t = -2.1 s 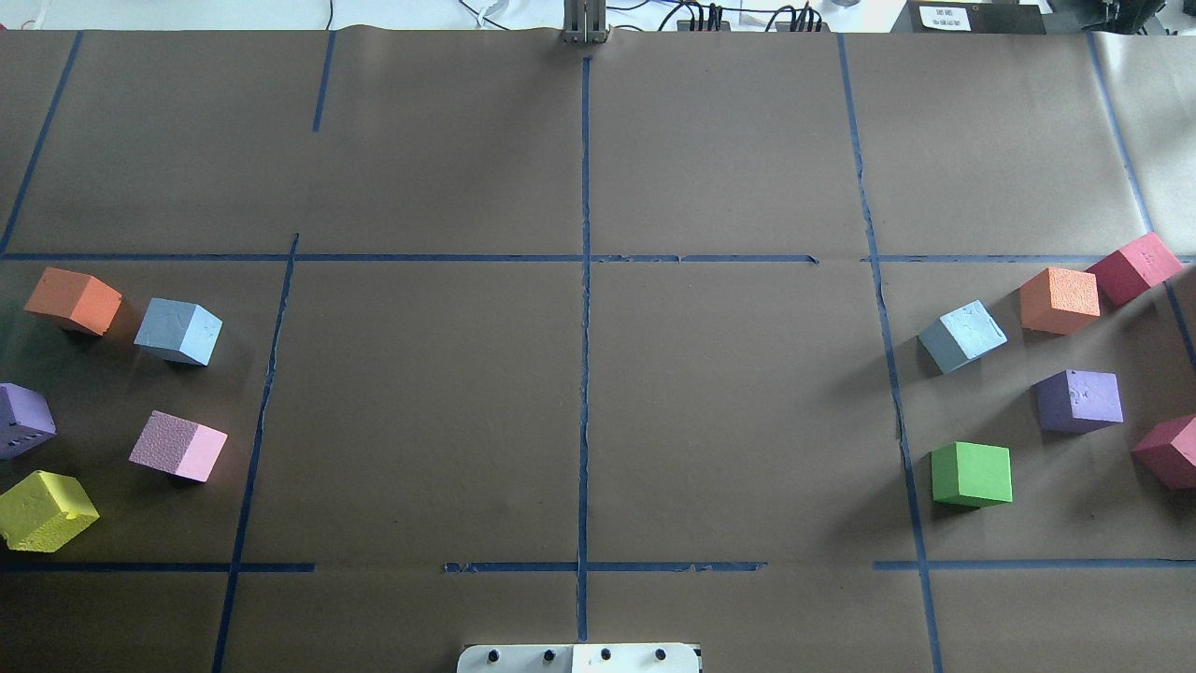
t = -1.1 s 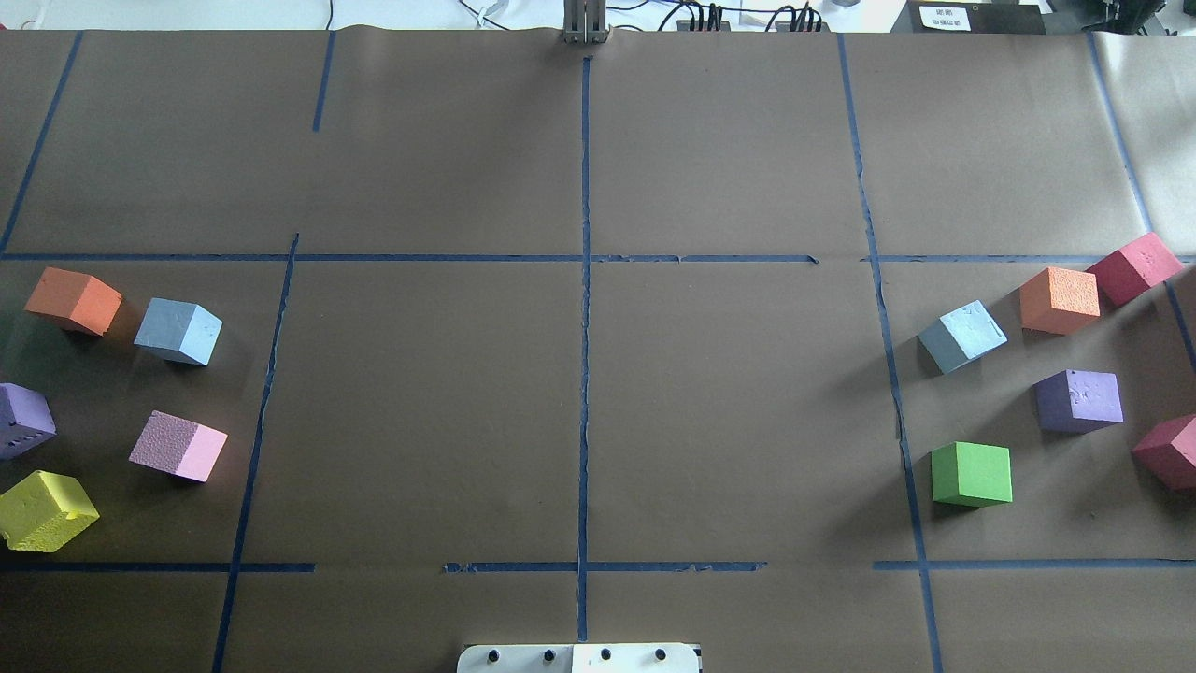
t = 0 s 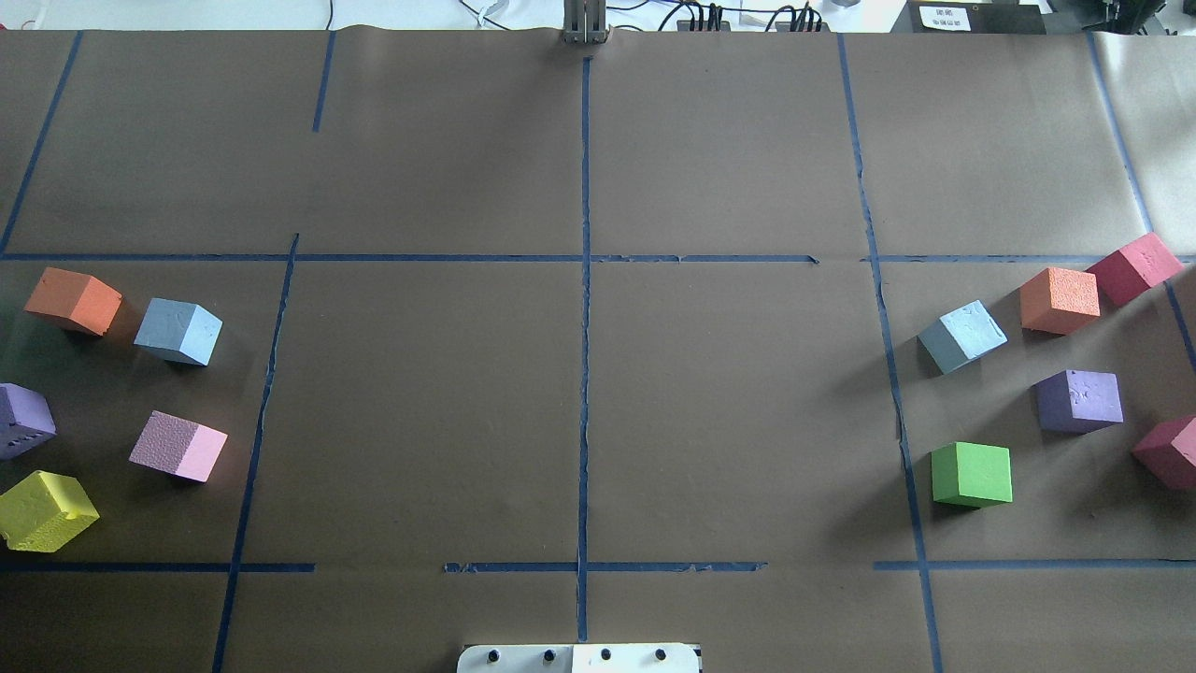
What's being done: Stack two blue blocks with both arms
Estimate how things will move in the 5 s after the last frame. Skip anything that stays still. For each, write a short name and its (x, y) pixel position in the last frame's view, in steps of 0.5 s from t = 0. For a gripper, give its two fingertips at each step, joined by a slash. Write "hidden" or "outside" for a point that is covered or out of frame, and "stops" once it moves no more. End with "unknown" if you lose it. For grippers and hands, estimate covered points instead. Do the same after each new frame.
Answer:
light blue block: (962, 336) (962, 336) (962, 336) (962, 336) (964, 336) (967, 336) (918, 326) (812, 305) (698, 295) (611, 307) (583, 313)
robot's right gripper: (1151, 215)/outside (1006, 257)/(1068, 239) (949, 302)/(1012, 283) (938, 325)/(997, 305) (927, 333)/(982, 312) (930, 338)/(983, 319) (935, 332)/(969, 320) (830, 291)/(869, 282) (646, 286)/(688, 285) (574, 304)/(614, 304) (561, 307)/(602, 307)

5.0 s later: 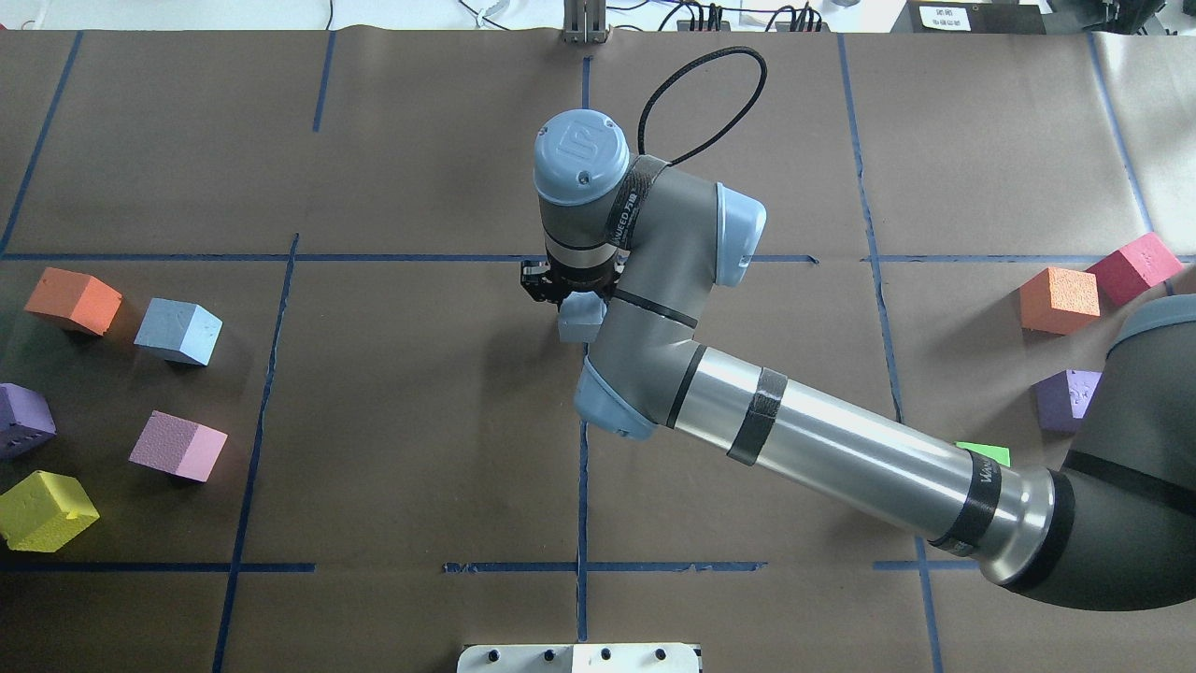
robot's left gripper: outside outside outside outside outside outside (34, 298)/(109, 311) (121, 312)/(189, 323) (135, 317)/(202, 327) (149, 326)/(211, 336) (164, 327)/(203, 333)
robot's right gripper: (562, 307)/(602, 307) (552, 311)/(610, 310) (531, 299)/(600, 300) (525, 260)/(604, 264) (612, 219)/(702, 223) (834, 197)/(922, 186) (1037, 186)/(1118, 167) (1130, 185)/outside (1141, 184)/outside stops

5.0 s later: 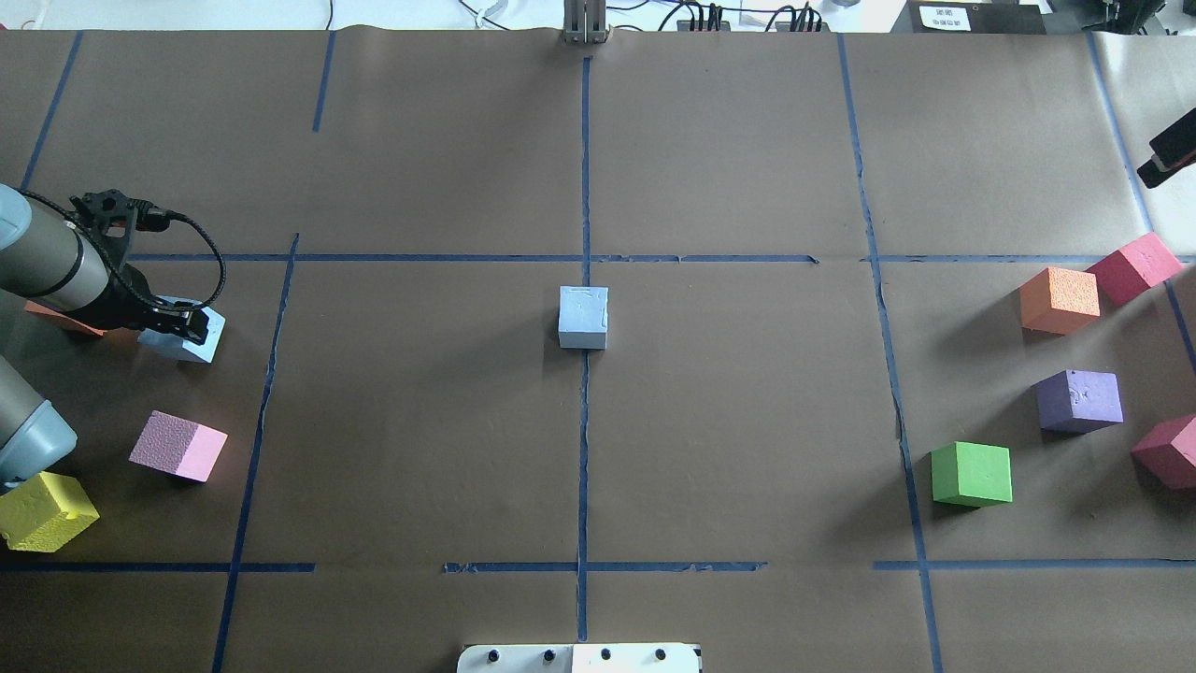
light blue block: (181, 331) (210, 318) (331, 304) (431, 306) (495, 301) (560, 296) (581, 295) stops
robot's left gripper: (163, 327)/(203, 334) (195, 299)/(239, 304) (324, 307)/(371, 310) (421, 294)/(468, 295) (525, 294)/(570, 294) (554, 296)/(597, 296) (561, 295)/(602, 295) (561, 294)/(605, 294) (546, 288)/(613, 288) (548, 279)/(624, 278) (479, 276)/(565, 276)
robot's right gripper: (1143, 180)/outside (1168, 177)/outside (1187, 184)/outside outside outside stops

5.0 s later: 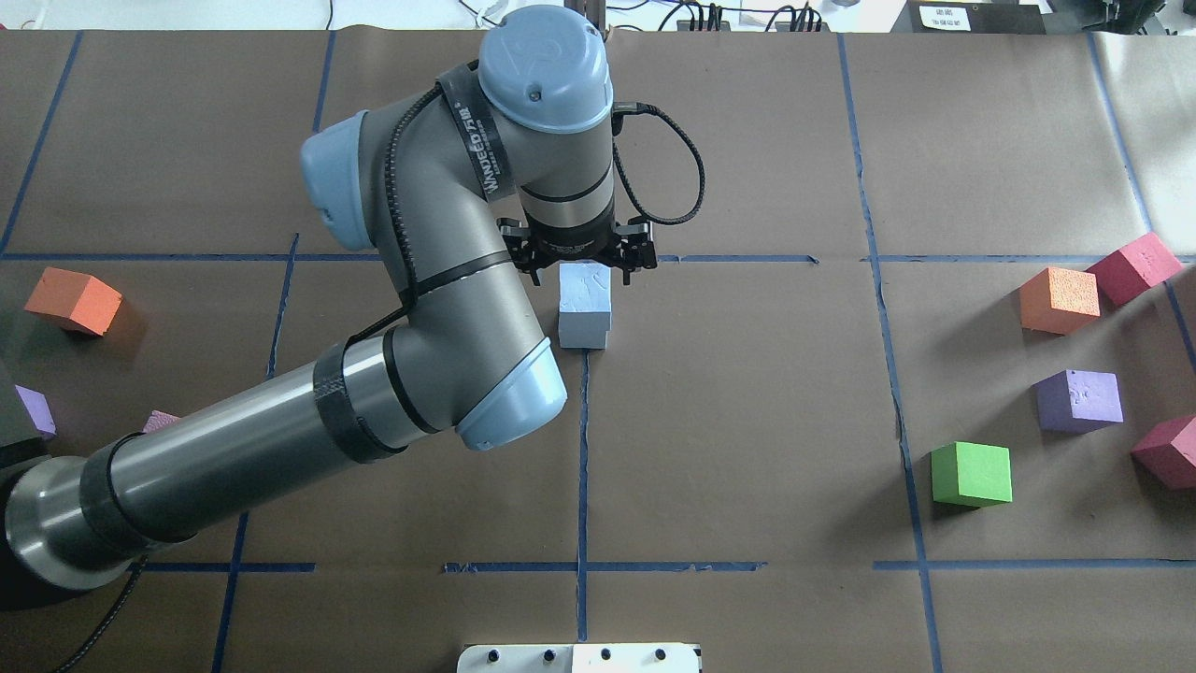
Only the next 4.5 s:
robot's left gripper: (491, 277)/(576, 276) (278, 230)/(365, 240) outside/(58, 186) outside outside outside stops

